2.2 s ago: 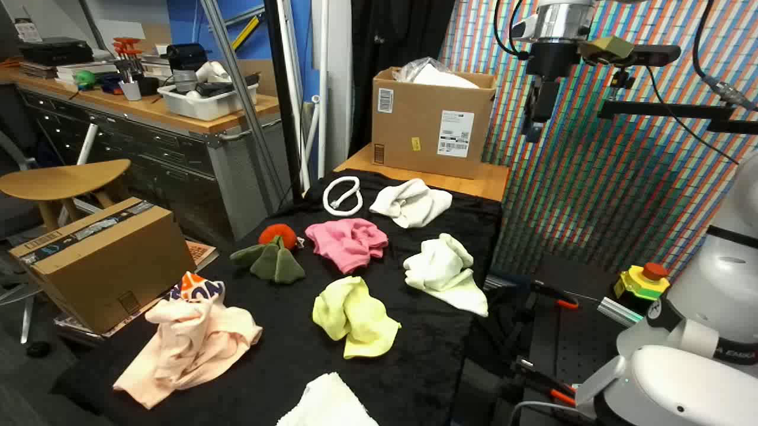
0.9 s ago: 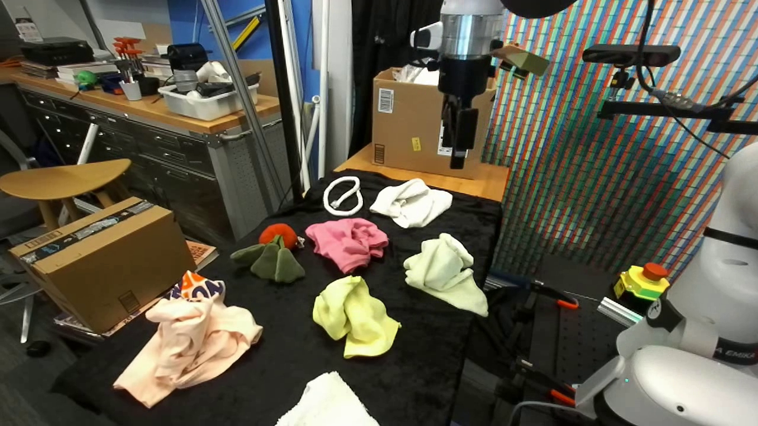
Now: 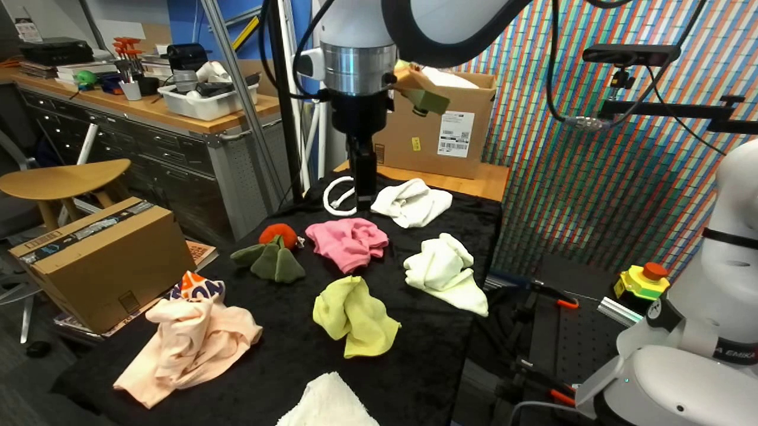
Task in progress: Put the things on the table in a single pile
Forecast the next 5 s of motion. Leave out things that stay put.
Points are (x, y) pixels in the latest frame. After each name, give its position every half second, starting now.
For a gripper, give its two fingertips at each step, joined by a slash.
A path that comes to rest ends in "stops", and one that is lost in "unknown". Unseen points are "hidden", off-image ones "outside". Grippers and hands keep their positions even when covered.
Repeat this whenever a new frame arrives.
gripper: (355, 176)/(363, 207) (307, 200)/(310, 236) (269, 235)/(266, 278) (245, 271)/(239, 320) (215, 289)/(202, 341) (222, 292)/(204, 341) (236, 295)/(219, 341) (227, 291)/(205, 336) (213, 303)/(189, 352) (188, 307)/(159, 361) (194, 305)/(167, 354)

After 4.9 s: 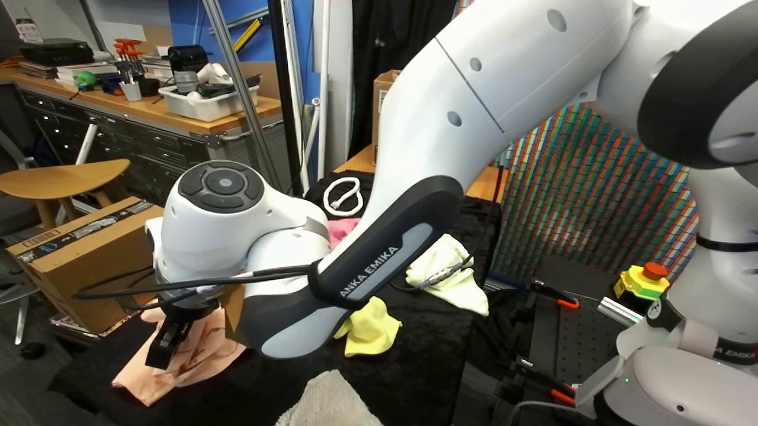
peach printed shirt: (184, 343) (182, 341) (187, 339) (194, 332) (225, 265) (269, 207) (313, 169) (356, 131) (360, 140) (350, 150) (339, 157)
orange and green plush toy: hidden hidden hidden (271, 254) (273, 254) (283, 244) (299, 230) (314, 215) stops
gripper: (192, 305)/(165, 355) (192, 305)/(172, 342) (202, 316)/(198, 326) (206, 293)/(205, 299) (230, 188)/(228, 194) (291, 101)/(288, 105) (345, 53)/(342, 56) (368, 48)/(364, 51) (362, 75)/(359, 77) (340, 87)/(336, 88) (329, 85)/(324, 86)

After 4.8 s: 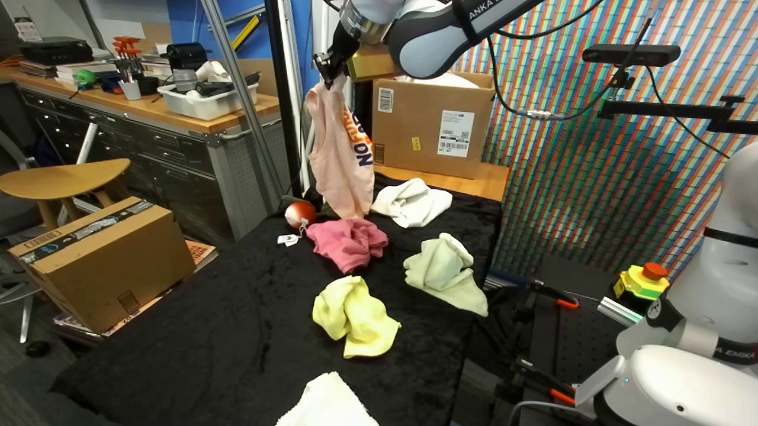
peach printed shirt: (341, 150) (335, 168) (328, 185) (322, 201) stops
gripper: (332, 85)/(327, 85) (322, 82)/(318, 82) (314, 78)/(309, 77) (324, 79)/(298, 78) (350, 120)/(320, 127) (393, 162)/(371, 174) (414, 171)/(394, 183) (423, 187)/(404, 197) (424, 194)/(406, 204) (430, 188)/(413, 199) (431, 180)/(415, 193)

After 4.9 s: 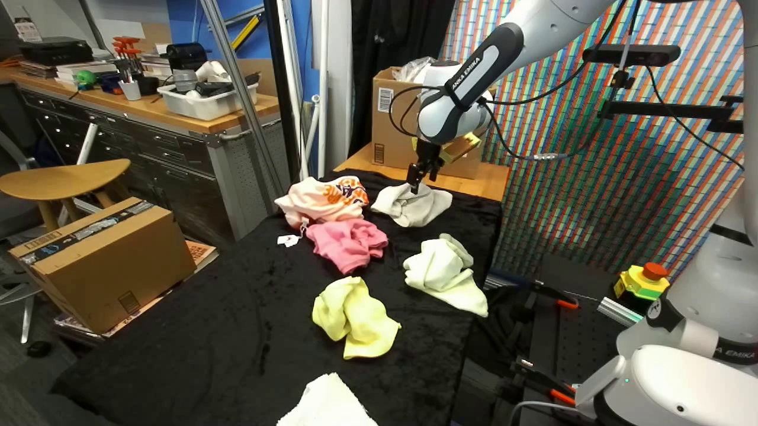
white cloth: (411, 204) (411, 204) (411, 204) (409, 204) (407, 203) (404, 194) (387, 171) (354, 151) (334, 162) (330, 197) (329, 218)
gripper: (432, 180)/(415, 193) (425, 185)/(407, 196) (422, 192)/(404, 201) (412, 191)/(396, 197) (402, 197)/(398, 199) (398, 182)/(396, 182) (385, 146)/(384, 147) (356, 117)/(355, 117) (333, 118)/(332, 119) (339, 132)/(328, 138) (374, 154)/(361, 168)

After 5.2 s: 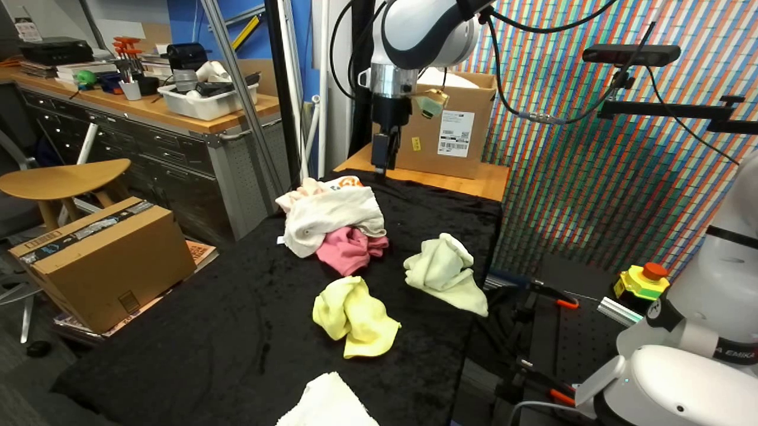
pale green cloth: (445, 273) (445, 273) (445, 273) (446, 274) (448, 276) (447, 276) (447, 276) (446, 274) (435, 263) (403, 225) (364, 172)
gripper: (390, 169)/(381, 183) (409, 208)/(402, 218) (419, 232)/(407, 244) (446, 250)/(435, 265) (455, 243)/(447, 263) (447, 241)/(438, 263) (447, 246)/(439, 265) (443, 257)/(440, 263) (434, 242)/(433, 243) (403, 192)/(402, 192) (370, 136)/(368, 136)

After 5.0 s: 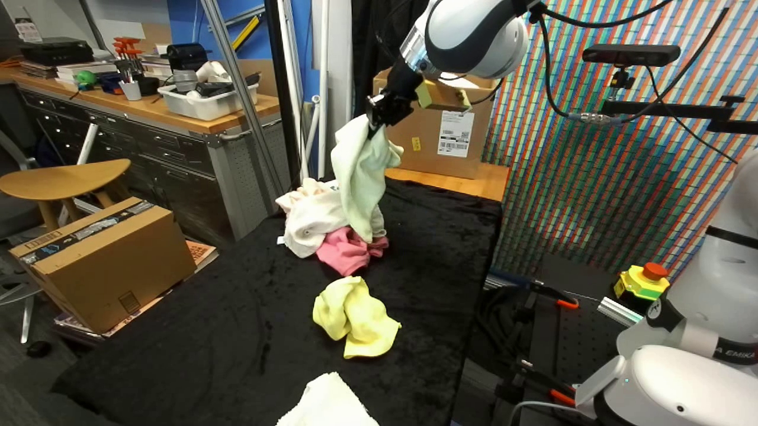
pale green cloth: (364, 172) (347, 165) (345, 196) (345, 196) (345, 196) (345, 196) (345, 196) hidden hidden hidden hidden
yellow cloth: (355, 317) (355, 317) (355, 317) (355, 317) (355, 317) (355, 317) (355, 317) (355, 317) (355, 316) (351, 306) (348, 295)
gripper: (370, 136)/(368, 136) (350, 130)/(348, 130) (352, 135)/(334, 139) (361, 166)/(340, 180) (354, 212)/(347, 238) (345, 255)/(357, 289) (329, 279)/(353, 317) (321, 310)/(350, 346) (314, 292)/(342, 325) (326, 280)/(353, 308) (331, 282)/(341, 294)

